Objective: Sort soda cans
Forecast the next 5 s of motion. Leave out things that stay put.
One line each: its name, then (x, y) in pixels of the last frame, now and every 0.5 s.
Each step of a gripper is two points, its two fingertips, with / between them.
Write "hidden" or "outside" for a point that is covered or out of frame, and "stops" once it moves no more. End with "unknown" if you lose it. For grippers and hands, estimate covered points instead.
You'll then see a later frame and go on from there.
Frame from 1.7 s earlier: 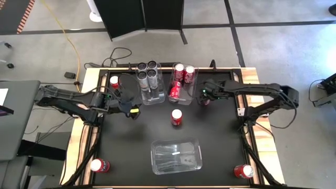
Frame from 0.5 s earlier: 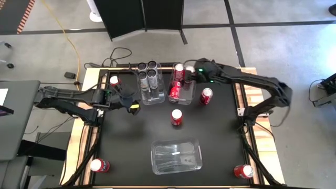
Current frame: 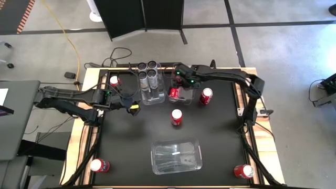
red soda can: (175, 90) (175, 90) (175, 90) (175, 91) (177, 93) (177, 92) (177, 82) (169, 94) (167, 103) stops
robot's left gripper: (134, 93)/(140, 101) (133, 94)/(139, 101) (133, 93)/(139, 101) (132, 94)/(139, 101) (132, 93)/(139, 101) (132, 93)/(139, 100) (136, 93)/(142, 101) (151, 96)/(153, 105) (157, 99)/(157, 110) (166, 100)/(166, 110) (166, 103)/(166, 111)
robot's right gripper: (174, 87)/(183, 88) (170, 88)/(179, 89) (171, 87)/(181, 89) (174, 93)/(183, 94) (174, 92)/(184, 92) (174, 92)/(182, 92) (173, 83)/(179, 82) (168, 99)/(171, 93) (169, 110)/(170, 102) (170, 113)/(170, 105) (170, 113)/(169, 104)

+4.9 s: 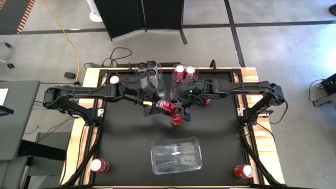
red soda can: (168, 107) (168, 103) (167, 93) (166, 82) (165, 77) (167, 79) (169, 79) (173, 79) (180, 75) (182, 79) (180, 82)
robot's left gripper: (166, 103)/(166, 111) (167, 102)/(166, 110) (163, 87)/(163, 94) (159, 73)/(158, 79) (160, 74)/(159, 80) (162, 75)/(161, 81) (163, 76)/(163, 82) (158, 82)/(160, 87) (146, 87)/(152, 90) (145, 90)/(152, 93) (146, 95)/(153, 98)
robot's right gripper: (170, 113)/(170, 105) (170, 113)/(169, 104) (174, 91)/(177, 80) (189, 74)/(186, 68) (177, 82)/(173, 76) (175, 83)/(172, 79) (175, 84)/(173, 80) (180, 81)/(179, 76) (186, 76)/(187, 69) (186, 83)/(190, 76) (181, 85)/(185, 78)

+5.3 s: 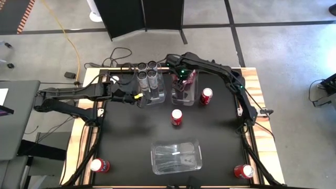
red soda can: (206, 97) (206, 97) (206, 97) (206, 97) (206, 97) (206, 97) (207, 97) (209, 94) (203, 83) (191, 81) (186, 86)
robot's right gripper: (179, 85)/(184, 78) (176, 86)/(181, 77) (176, 83)/(183, 74) (197, 79)/(206, 69) (206, 92)/(215, 83) (203, 98)/(212, 90) (202, 99)/(210, 92) (209, 97)/(214, 91) (201, 84)/(207, 77) (191, 85)/(196, 77) (185, 85)/(190, 78)

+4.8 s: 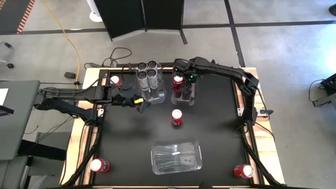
red soda can: (178, 83) (177, 83) (176, 82) (176, 82) (176, 82) (176, 82) (175, 82) (172, 84) (170, 87) stops
red soda can: (186, 86) (186, 86) (185, 86) (186, 86) (186, 86) (186, 86) (184, 86) (182, 87) (181, 88) stops
red soda can: (179, 74) (178, 73) (178, 72) (178, 72) (178, 72) (178, 73) (175, 73) (172, 75) (169, 77) stops
red soda can: hidden hidden hidden hidden hidden (188, 74) (186, 74) (182, 75) (179, 76) stops
clear plastic bin: (184, 86) (183, 85) (183, 85) (183, 85) (183, 85) (182, 85) (181, 85) (180, 86) (177, 87) stops
robot's left gripper: (144, 98)/(151, 103) (144, 99)/(151, 104) (144, 99)/(151, 104) (143, 99)/(151, 104) (142, 98)/(150, 104) (140, 103)/(148, 109) (139, 104)/(146, 110) (139, 102)/(146, 108) (138, 102)/(146, 108) (142, 106)/(149, 114) (142, 105)/(149, 112)
robot's right gripper: (187, 86)/(192, 79) (184, 86)/(190, 77) (182, 82)/(189, 73) (193, 84)/(198, 79) (199, 81)/(200, 80) (202, 80)/(202, 80) (192, 81)/(192, 81) (188, 79)/(188, 79) (186, 80)/(186, 80) (197, 87)/(197, 87) (190, 97)/(190, 97)

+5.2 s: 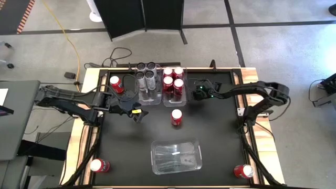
red soda can: (176, 118) (176, 118) (176, 118) (176, 118) (176, 118) (175, 116) (173, 129) (171, 143) (168, 145) (165, 148) (164, 147)
robot's left gripper: (142, 105)/(148, 112) (142, 105)/(149, 113) (167, 100)/(170, 113) (177, 107)/(180, 120) (178, 108)/(181, 120) (177, 108)/(180, 118) (174, 112)/(176, 123) (172, 134)/(174, 147) (171, 144)/(174, 156) (167, 141)/(172, 152) (163, 139)/(171, 149)
robot's right gripper: (187, 98)/(187, 98) (187, 93)/(187, 93) (199, 93)/(200, 93) (205, 97)/(207, 94) (204, 100)/(208, 97) (204, 100)/(208, 97) (204, 101)/(207, 98) (205, 109)/(208, 105) (206, 116)/(206, 113) (205, 125)/(206, 121) (202, 129)/(204, 125)

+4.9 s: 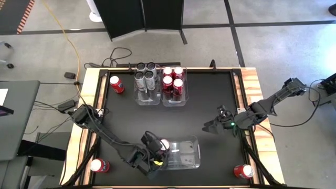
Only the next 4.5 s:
red soda can: (244, 172) (244, 172) (244, 172) (244, 172) (244, 172) (244, 172) (245, 173) (237, 162) (226, 148) (215, 134)
robot's left gripper: (163, 140)/(170, 149) (164, 137)/(171, 146) (160, 137)/(168, 149) (166, 132)/(173, 147) (166, 135)/(173, 151) stops
robot's right gripper: (202, 129)/(204, 125) (203, 129)/(205, 125) (208, 136)/(211, 132) (231, 154)/(237, 149) (245, 166)/(249, 157) (243, 171)/(250, 159) (245, 180)/(253, 167) (244, 180)/(251, 170) (235, 169)/(242, 161) (216, 138)/(223, 131)

